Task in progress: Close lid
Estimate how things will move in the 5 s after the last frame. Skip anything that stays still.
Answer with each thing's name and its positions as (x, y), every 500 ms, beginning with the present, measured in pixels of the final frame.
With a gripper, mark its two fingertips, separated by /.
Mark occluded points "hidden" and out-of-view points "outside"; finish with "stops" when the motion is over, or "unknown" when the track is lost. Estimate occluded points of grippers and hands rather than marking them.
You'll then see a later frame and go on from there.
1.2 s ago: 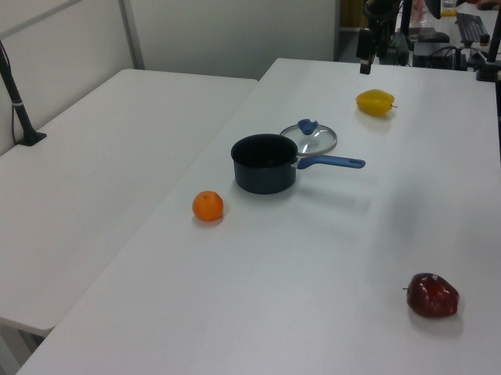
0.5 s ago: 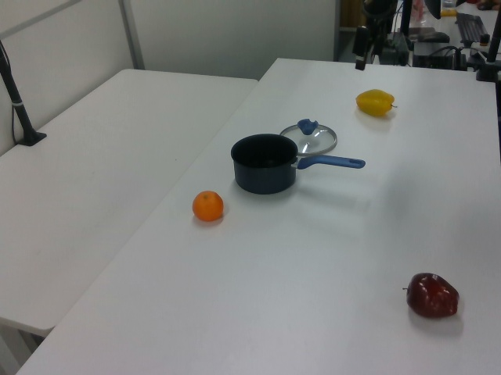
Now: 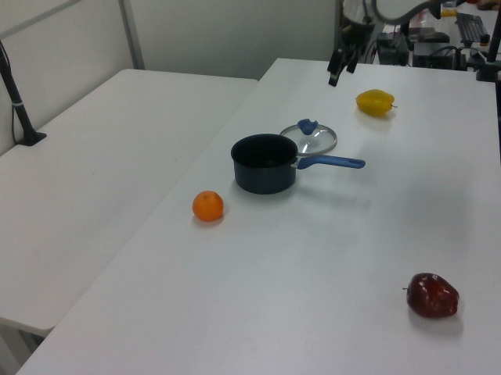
glass lid with blue knob: (308, 138) (308, 138) (308, 138) (308, 138) (307, 134) (300, 121) (284, 120) (268, 137) (263, 143) (264, 147) (265, 148)
black two-finger robot gripper: (332, 84)/(350, 72) (313, 113)/(330, 101) (304, 127)/(318, 115) (302, 130)/(313, 121) (302, 127)/(310, 120) (295, 113)/(303, 106) (279, 111)/(287, 104) (264, 128)/(270, 120) (259, 133)/(265, 125) (261, 137)/(266, 128) (261, 139)/(267, 130)

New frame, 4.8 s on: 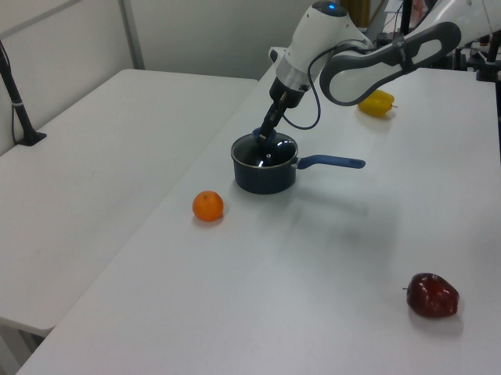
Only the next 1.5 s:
black two-finger robot gripper: (261, 139)/(267, 130) (262, 138)/(269, 128) (302, 111)/(307, 101) (349, 91)/(351, 82)

